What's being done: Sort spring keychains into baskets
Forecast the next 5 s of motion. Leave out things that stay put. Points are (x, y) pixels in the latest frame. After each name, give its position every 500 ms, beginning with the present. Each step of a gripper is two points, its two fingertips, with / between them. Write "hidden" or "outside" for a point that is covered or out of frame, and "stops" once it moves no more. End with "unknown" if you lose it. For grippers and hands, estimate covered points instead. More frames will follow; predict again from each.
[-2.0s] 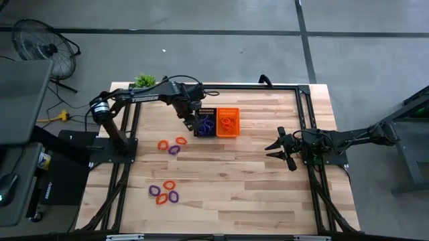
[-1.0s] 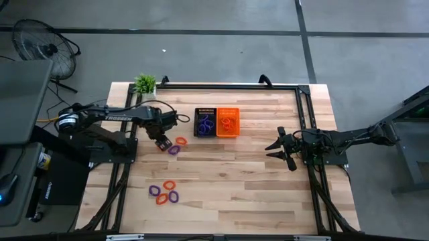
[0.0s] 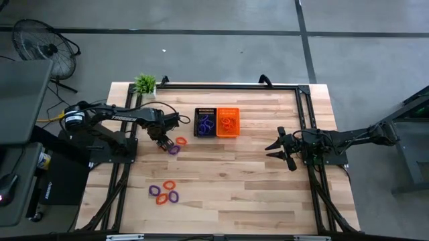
orange spring keychain: (163, 145) (163, 145) (167, 143) (178, 135) (192, 126) (207, 124) (224, 123) (225, 125) stops
robot's left gripper: (158, 139)/(161, 144) (159, 142)/(161, 144) (162, 140)/(163, 141) (171, 132)/(172, 133) (187, 121)/(188, 122) (208, 117)/(208, 118) (222, 117)/(222, 118) (223, 120)/(224, 121) (224, 119)/(226, 122) (215, 120)/(217, 124) (189, 129)/(191, 133)

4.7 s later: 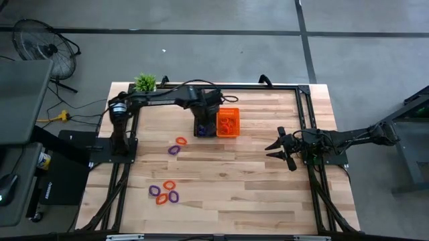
orange spring keychain: (181, 141) (181, 141) (181, 141) (181, 141) (181, 141) (181, 141) (182, 141) (183, 141) (184, 141) (184, 137) (197, 129)
robot's left gripper: (206, 122)/(208, 126) (181, 135)/(182, 139) (178, 140)/(178, 144) (181, 139)/(180, 143) (182, 140)/(180, 145) (183, 139)/(182, 144) (183, 140)/(182, 144) (183, 141)/(182, 145) (183, 142)/(183, 143) (183, 138)/(183, 139) (196, 130)/(196, 130)

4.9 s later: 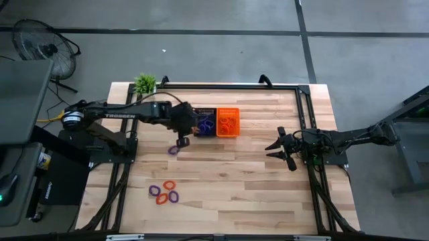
orange spring keychain: (194, 131) (209, 120) (216, 120) (222, 119) (227, 119) stops
robot's left gripper: (192, 131)/(192, 132) (209, 123)/(210, 124) (224, 126)/(224, 127) (230, 121)/(231, 122) (227, 114)/(230, 117) (224, 115)/(226, 119) (216, 119)/(218, 125) (206, 127)/(207, 132) (183, 136)/(184, 142) (170, 139)/(172, 145) (168, 142)/(170, 147)

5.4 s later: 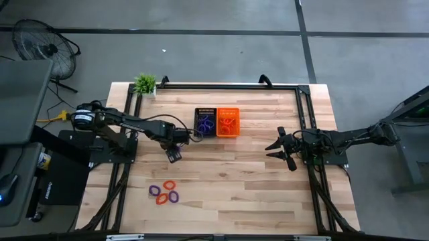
purple spring keychain: (174, 150) (175, 150) (179, 145) (189, 132) (198, 119) (206, 120) stops
robot's left gripper: (171, 144)/(173, 149) (170, 147)/(172, 150) (172, 147)/(172, 148) (180, 133)/(181, 134) (195, 116)/(196, 117) (204, 115)/(204, 116) (203, 116)/(204, 118) (200, 117)/(203, 122) (184, 132)/(187, 137) (170, 153)/(171, 160) (168, 169)/(166, 175)

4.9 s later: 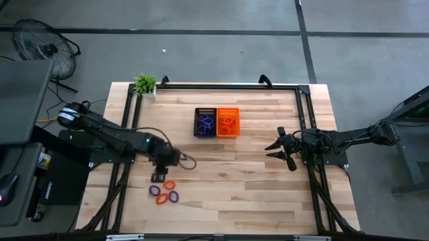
orange spring keychain: (169, 185) (169, 185) (169, 185) hidden hidden hidden hidden (211, 142) (216, 137) (225, 128) (230, 123)
robot's left gripper: (168, 165)/(167, 172) (167, 174)/(166, 181) (169, 178)/(168, 184) (171, 174)/(171, 180) (172, 174)/(172, 176) (176, 175)/(176, 176) (196, 170)/(196, 170) (210, 150)/(210, 150) (214, 133)/(215, 133) (229, 119)/(229, 119) (230, 115)/(230, 116)

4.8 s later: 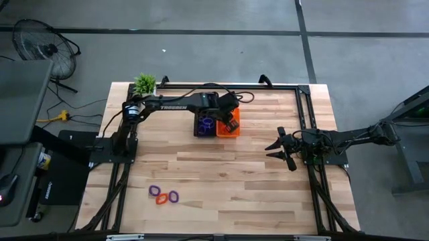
robot's left gripper: (231, 116)/(231, 117) (227, 115)/(230, 118) (219, 126)/(222, 130) (199, 143)/(202, 147) (168, 167)/(171, 171) (155, 182)/(158, 185) (156, 189)/(159, 192) (159, 187)/(163, 189) (159, 191)/(164, 192) (160, 191)/(162, 192) (166, 184)/(167, 184)

